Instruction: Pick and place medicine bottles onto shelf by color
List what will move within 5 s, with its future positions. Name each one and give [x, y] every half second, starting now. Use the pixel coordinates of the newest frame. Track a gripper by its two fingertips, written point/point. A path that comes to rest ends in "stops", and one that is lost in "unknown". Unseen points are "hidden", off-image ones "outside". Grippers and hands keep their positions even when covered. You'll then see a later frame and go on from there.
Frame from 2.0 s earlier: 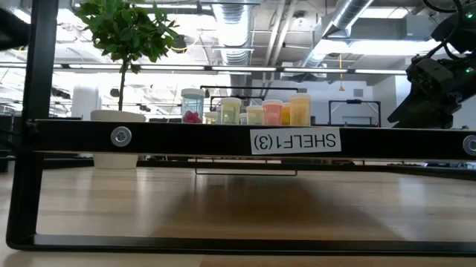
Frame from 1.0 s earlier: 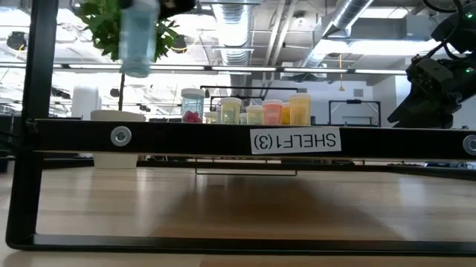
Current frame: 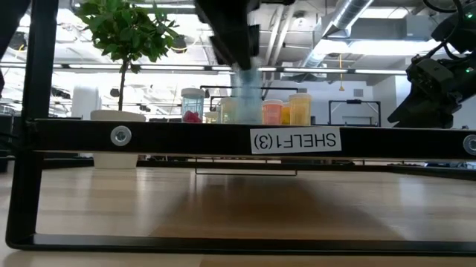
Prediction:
empty light blue bottle: [247, 95] [253, 105] [259, 112] [263, 116] stops
robot's left gripper: [241, 83]/[239, 73] [250, 93]/[249, 84] [253, 106]/[253, 96] [258, 106]/[261, 96] [257, 75]/[258, 64] [158, 27]/[147, 18] [18, 34]/outside outside outside outside outside

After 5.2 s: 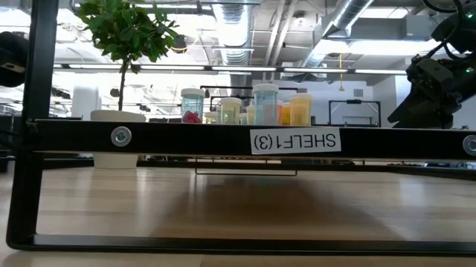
tall yellow bottle: hidden hidden [55, 90] [145, 79] [193, 99] [212, 103] [218, 109] stops
robot's left gripper: outside outside [88, 70]/[68, 61] [152, 66]/[141, 55] [204, 89]/[198, 79] [218, 96]/[213, 85] [224, 101]/[221, 92] [221, 106]/[218, 96] [232, 61]/[231, 42] [174, 12]/outside [9, 16]/outside

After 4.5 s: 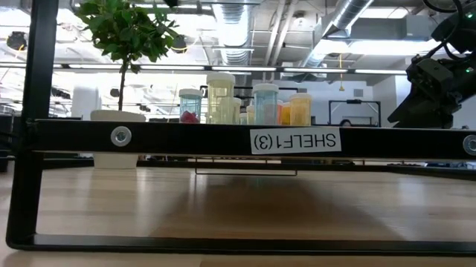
robot's left gripper: [174, 12]/outside [9, 16]/outside outside outside outside outside outside outside outside outside [71, 53]/[50, 41]

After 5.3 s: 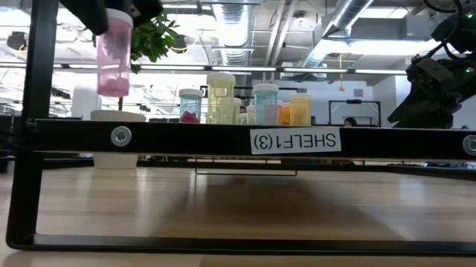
tall pink bottle: [115, 53] [160, 62] [185, 68] [183, 77] [183, 78] [183, 79] [183, 96] [193, 102] [192, 103] stops
black metal shelf: [257, 141] [257, 141] [258, 141] [261, 141] [270, 141] [280, 142] stops
robot's left gripper: [121, 49]/[104, 38] [168, 60]/[153, 49] [187, 73]/[173, 61] [193, 80]/[180, 68] [193, 86]/[185, 73] [188, 70]/[176, 58] [190, 87]/[172, 81] [198, 91]/[181, 86] [199, 91]/[179, 85] [202, 51]/[181, 38] outside

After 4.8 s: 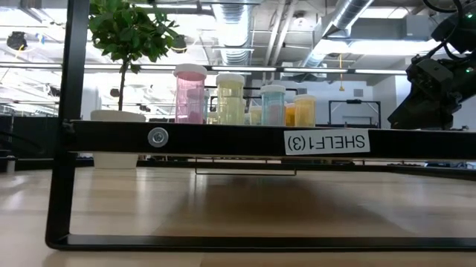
blue bottle with red pills: hidden hidden hidden hidden hidden hidden hidden [32, 43] [156, 3] [235, 8] [304, 27]
robot's left gripper: [152, 7]/outside outside outside outside outside outside outside [28, 23]/outside outside outside [300, 0]/outside

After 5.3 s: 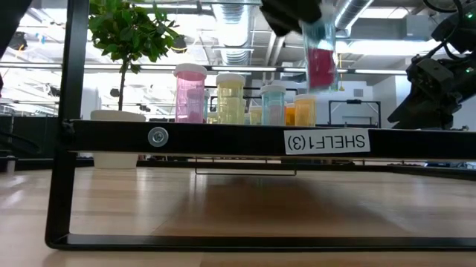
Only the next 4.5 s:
blue bottle with red pills: [320, 49] [321, 98] [321, 106] stops
robot's left gripper: [313, 34]/[307, 21] [317, 82]/[309, 75] [317, 90]/[309, 84] [316, 93]/[308, 85] [321, 56]/[313, 35] outside [122, 28]/[103, 8] [94, 64]/[68, 42] [87, 67]/[59, 43] [90, 49]/[62, 23]

